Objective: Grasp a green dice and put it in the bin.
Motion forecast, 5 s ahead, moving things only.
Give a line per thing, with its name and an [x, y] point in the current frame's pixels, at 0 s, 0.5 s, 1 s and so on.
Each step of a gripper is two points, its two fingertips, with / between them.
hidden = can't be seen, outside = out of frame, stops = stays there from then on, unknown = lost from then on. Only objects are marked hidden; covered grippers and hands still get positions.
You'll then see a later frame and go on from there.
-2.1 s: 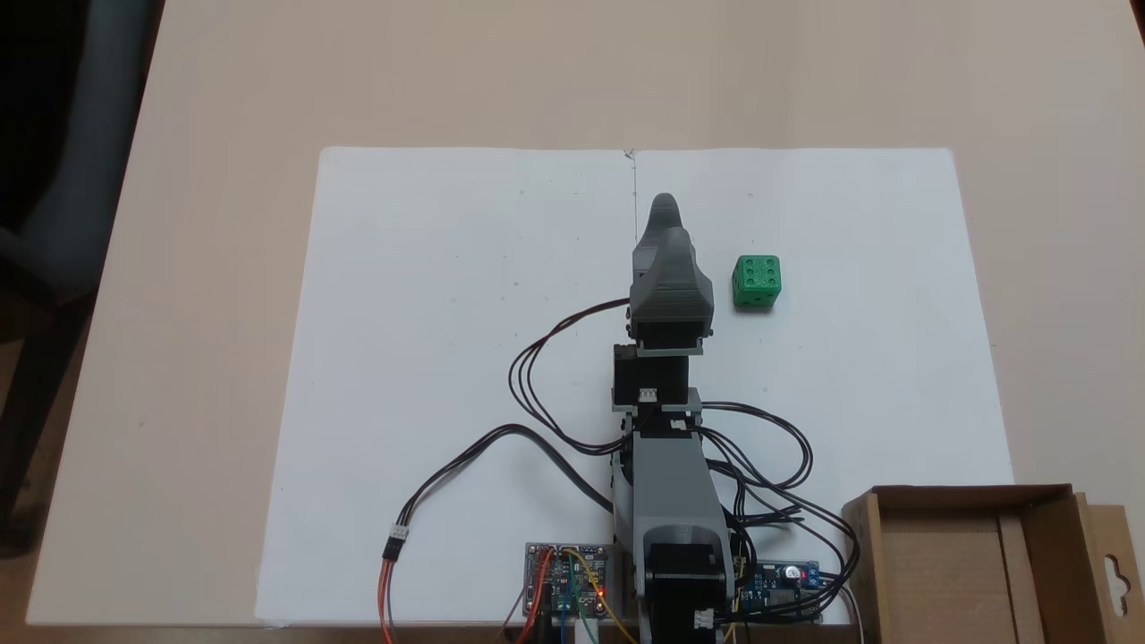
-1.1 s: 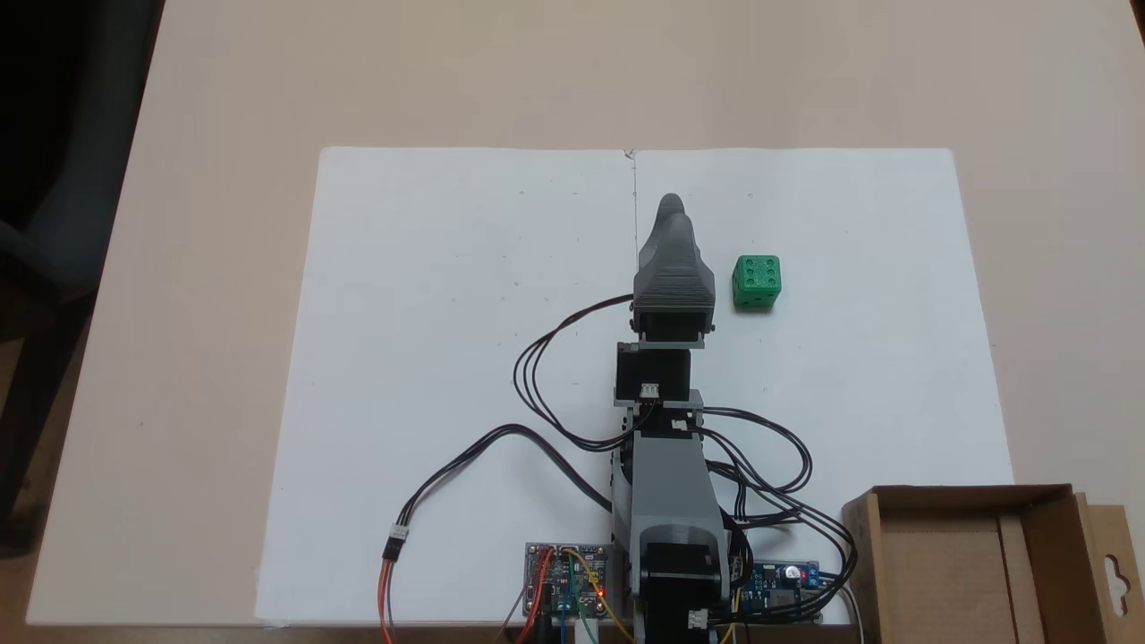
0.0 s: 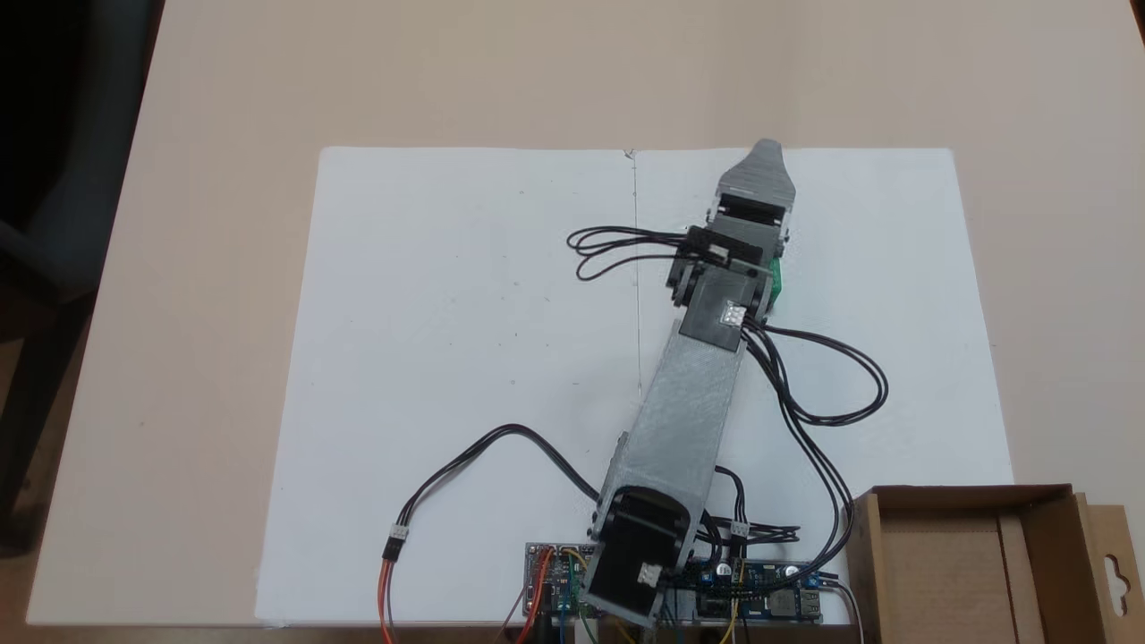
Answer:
gripper: [800, 95]/[767, 154] [798, 234]/[748, 284] [856, 238]/[790, 268] [871, 222]/[805, 251] [866, 210]/[803, 239] [845, 206]/[788, 235] [843, 209]/[788, 237] [837, 199]/[783, 229] [833, 212]/[780, 241] [828, 214]/[779, 243] [818, 223]/[775, 251]

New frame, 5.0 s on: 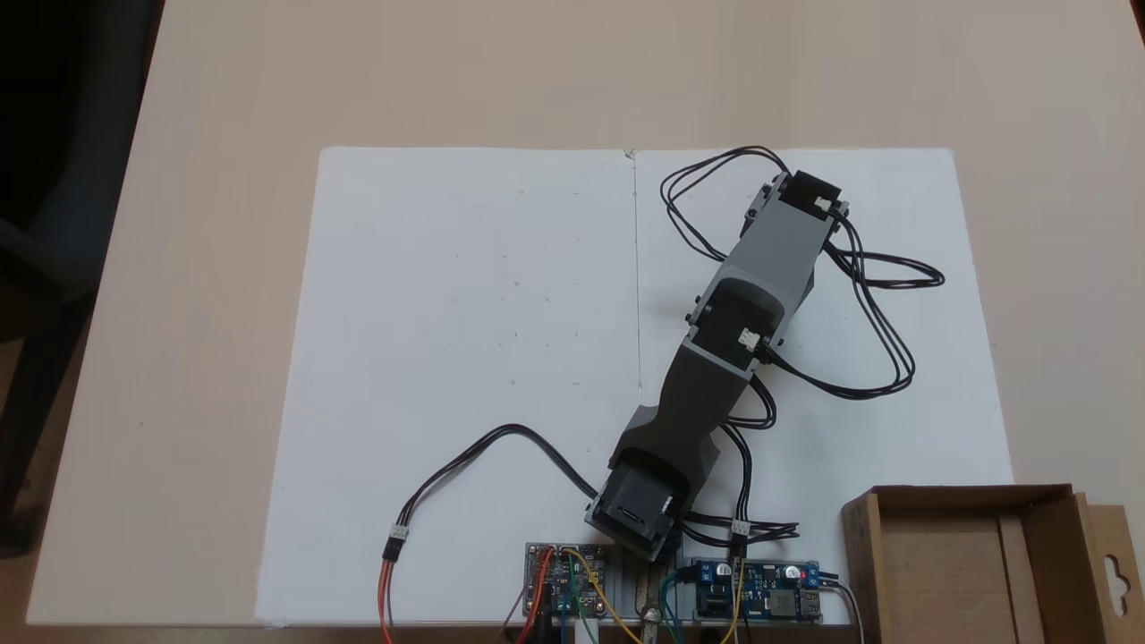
gripper: [818, 223]/[775, 251] [801, 230]/[777, 247] [844, 161]/[819, 183] [1007, 243]/[969, 256] outside/[1101, 447] [1122, 581]/[1078, 557] outside/[1092, 542] outside/[1101, 307] [936, 24]/[887, 91] outside/[742, 18] [699, 29]/[682, 90]

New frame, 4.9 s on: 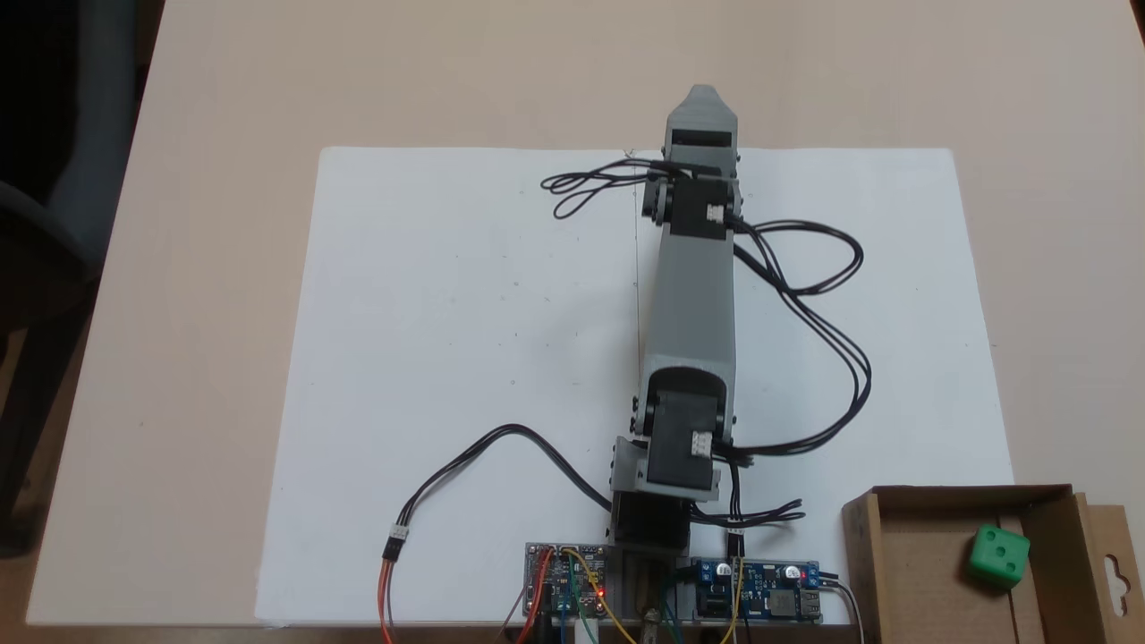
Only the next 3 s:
gripper: [710, 30]/[693, 93] [688, 14]/[669, 56] [675, 116]/[658, 151] [668, 197]/[653, 223] [673, 200]/[657, 216] stops

